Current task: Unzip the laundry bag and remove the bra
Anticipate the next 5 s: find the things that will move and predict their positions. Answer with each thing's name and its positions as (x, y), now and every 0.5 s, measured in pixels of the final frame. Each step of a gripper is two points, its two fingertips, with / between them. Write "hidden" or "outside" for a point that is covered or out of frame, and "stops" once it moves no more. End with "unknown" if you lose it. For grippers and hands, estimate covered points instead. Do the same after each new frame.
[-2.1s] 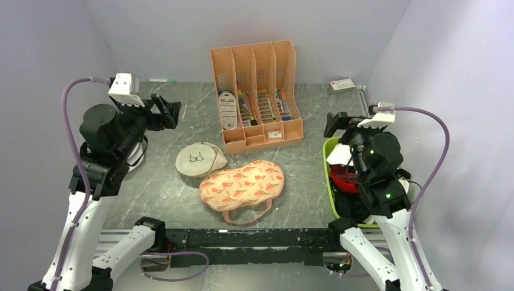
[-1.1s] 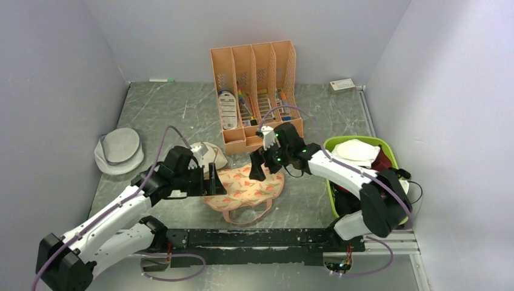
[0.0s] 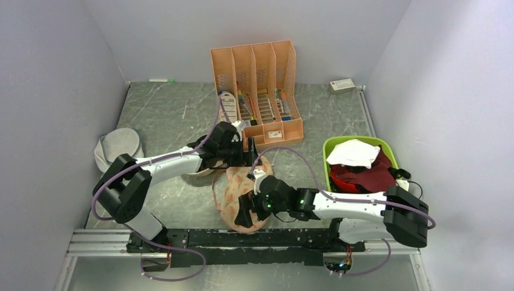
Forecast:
peach patterned laundry bag: (244, 195) (243, 194) (242, 192) (239, 190) (239, 188) (238, 186) (231, 189) stops
robot's left gripper: (245, 164)/(262, 165) (226, 166)/(245, 168) (232, 169)/(250, 171) (231, 174)/(251, 183) (256, 183)/(272, 197) (258, 182)/(263, 186) (246, 186)/(247, 187) (245, 186)/(245, 186) (244, 188)/(244, 188) (244, 188)/(244, 188) (248, 190)/(248, 190)
robot's right gripper: (235, 221)/(251, 210) (262, 185)/(281, 181) (237, 215)/(250, 208) (266, 187)/(286, 185) (297, 167)/(314, 173) (291, 170)/(303, 173) (268, 181)/(276, 176) (260, 187)/(263, 182) (257, 186)/(260, 181) (258, 181)/(259, 181) (268, 175)/(268, 174)

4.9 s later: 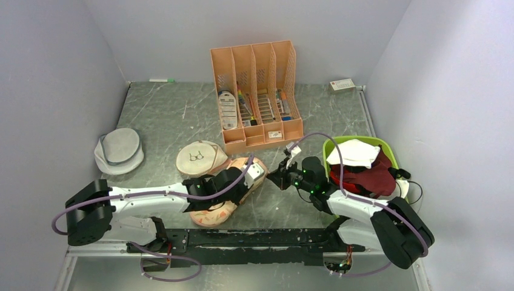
peach patterned laundry bag: (227, 191) (235, 179) (233, 182) (232, 182) (230, 182) (229, 176) (236, 181) (232, 177) (231, 178) (233, 180) (262, 192)
robot's left gripper: (248, 190)/(248, 190) (241, 183)/(253, 197) (249, 198)/(262, 213) (253, 200)/(253, 200) (250, 201)/(250, 201) (249, 198)/(249, 198) (224, 198)/(243, 210) (234, 205)/(248, 219) (237, 208)/(237, 208) (239, 208)/(239, 208) (246, 208)/(249, 211)
robot's right gripper: (267, 174)/(268, 174) (267, 194)/(267, 194) (262, 207)/(263, 207) (266, 201)/(267, 201) (274, 181)/(275, 181) (269, 181)/(270, 181) (259, 215)/(260, 215) (252, 214)/(252, 214) (263, 198)/(264, 198) (259, 178)/(260, 177) (273, 217)/(273, 217)

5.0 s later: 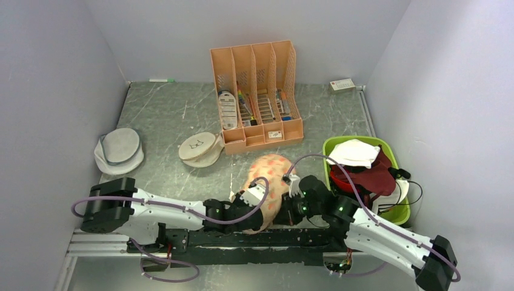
peach patterned laundry bag: (263, 193) (271, 191) (269, 190) (259, 186) (250, 180) (242, 183) (239, 183) (236, 187) stops
robot's left gripper: (244, 207)/(250, 211) (247, 211)/(260, 232) (249, 205)/(249, 205) (235, 200)/(235, 200) (226, 196)/(232, 200) (252, 192)/(268, 210) (261, 181)/(268, 189) (254, 185)/(254, 185) (251, 189)/(251, 189) (260, 197)/(260, 197) (254, 183)/(264, 206)
robot's right gripper: (273, 222)/(274, 221) (267, 220)/(267, 220) (266, 217)/(266, 217) (279, 199)/(279, 199) (289, 173)/(289, 173) (274, 186)/(274, 186) (271, 189)/(272, 189) (277, 181)/(278, 181) (271, 177)/(272, 177) (285, 154)/(299, 154) (271, 172)/(286, 166)

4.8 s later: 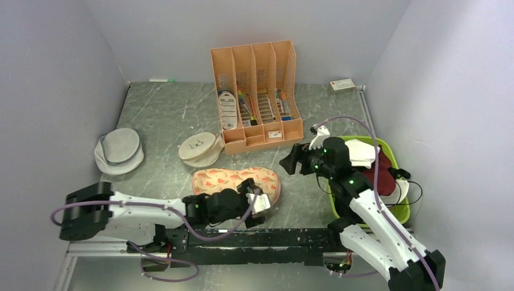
peach patterned laundry bag: (237, 189) (234, 193) (237, 191) (237, 191) (237, 191) (238, 181) (239, 172) (240, 167) stops
robot's left gripper: (260, 189)/(267, 213) (208, 150)/(228, 158) (179, 149)/(200, 146) (180, 150)/(200, 148) (178, 151)/(199, 149) (180, 151)/(201, 150) (180, 153)/(200, 152) (187, 160)/(206, 157) (180, 161)/(199, 156) (173, 160)/(192, 154) (171, 159)/(191, 153)
robot's right gripper: (280, 162)/(297, 159) (245, 206)/(257, 189) (235, 215)/(241, 198) (238, 206)/(241, 198) (239, 191)/(240, 190) (244, 132)/(245, 131) (241, 123)/(250, 105) (246, 144)/(268, 131) (236, 197)/(241, 184) (236, 195)/(238, 184) (235, 192)/(238, 184)

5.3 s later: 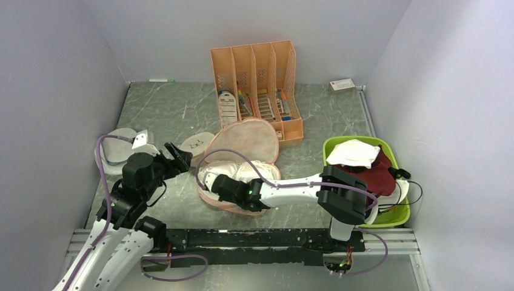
white bra: (237, 178) (241, 173) (280, 158) (327, 160) (327, 139) (352, 134) (362, 172) (358, 175) (359, 182) (355, 185) (355, 185)
robot's left gripper: (171, 159)/(191, 153) (171, 159)/(190, 153) (170, 159)/(190, 153) (171, 157)/(191, 152) (173, 156)/(193, 151) (174, 154)/(193, 149) (176, 155)/(196, 150) (175, 154)/(195, 150) (178, 154)/(198, 151) (182, 154)/(201, 152) (183, 154)/(202, 154)
robot's right gripper: (236, 189)/(236, 189) (231, 164)/(232, 163) (297, 103)/(298, 103) (355, 98)/(357, 98) (346, 74)/(347, 74) (391, 82)/(392, 83) (391, 122)/(392, 122) (370, 154)/(370, 154) (372, 171)/(373, 171) (375, 146)/(389, 169) (327, 175)/(342, 194)

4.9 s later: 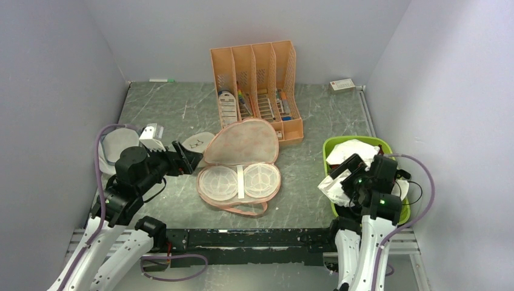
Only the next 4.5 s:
peach patterned laundry bag: (240, 166) (240, 166) (240, 166) (240, 166) (240, 166) (240, 166) (240, 166) (240, 171) (239, 184) (239, 186)
robot's right gripper: (329, 172)/(345, 191) (332, 172)/(346, 192) (344, 164)/(356, 187) (353, 158)/(365, 182) (309, 144)/(321, 149) (262, 125)/(274, 116) (254, 127)/(258, 119) (250, 136)/(250, 135) (247, 173)/(248, 172) (253, 207)/(259, 195)

